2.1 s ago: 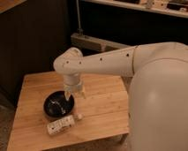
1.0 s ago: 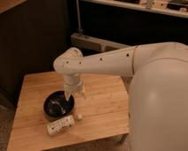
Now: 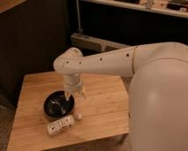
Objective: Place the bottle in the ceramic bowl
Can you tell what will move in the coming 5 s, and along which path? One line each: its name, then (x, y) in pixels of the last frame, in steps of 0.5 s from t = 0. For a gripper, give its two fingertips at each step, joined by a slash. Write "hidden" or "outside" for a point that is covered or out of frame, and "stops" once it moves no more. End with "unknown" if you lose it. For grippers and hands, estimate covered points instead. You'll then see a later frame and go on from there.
robot's right gripper: (67, 99)/(85, 97) (67, 99)/(85, 97) (67, 99)/(85, 97) (67, 99)/(85, 97) (66, 100)/(84, 97) (67, 106)/(82, 96) (70, 113)/(79, 98) (70, 113)/(79, 98) (71, 119)/(78, 102) (73, 124)/(76, 106) (75, 130)/(77, 112)

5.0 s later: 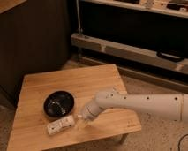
clear bottle with white label: (63, 124) (63, 124) (63, 124) (63, 124) (62, 125) (62, 126) (61, 126) (59, 125) (54, 117) (57, 110) (63, 106)
robot's right gripper: (75, 130)/(77, 112) (70, 130)/(72, 113) (68, 130)/(70, 112) (67, 129)/(68, 112) (66, 131)/(68, 114) (66, 132)/(68, 116) (66, 127)/(67, 123) (66, 124)/(66, 123) (62, 114)/(62, 113) (62, 106)/(62, 104) (66, 108)/(69, 103)

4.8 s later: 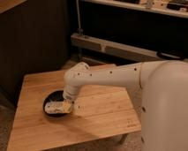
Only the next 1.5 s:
clear bottle with white label: (61, 108) (65, 105) stops
black ceramic bowl: (58, 104) (60, 103) (63, 105) (64, 105)
robot's right gripper: (65, 106)/(66, 104) (66, 110)/(72, 100) (65, 114)/(75, 98) (67, 114)/(78, 99)

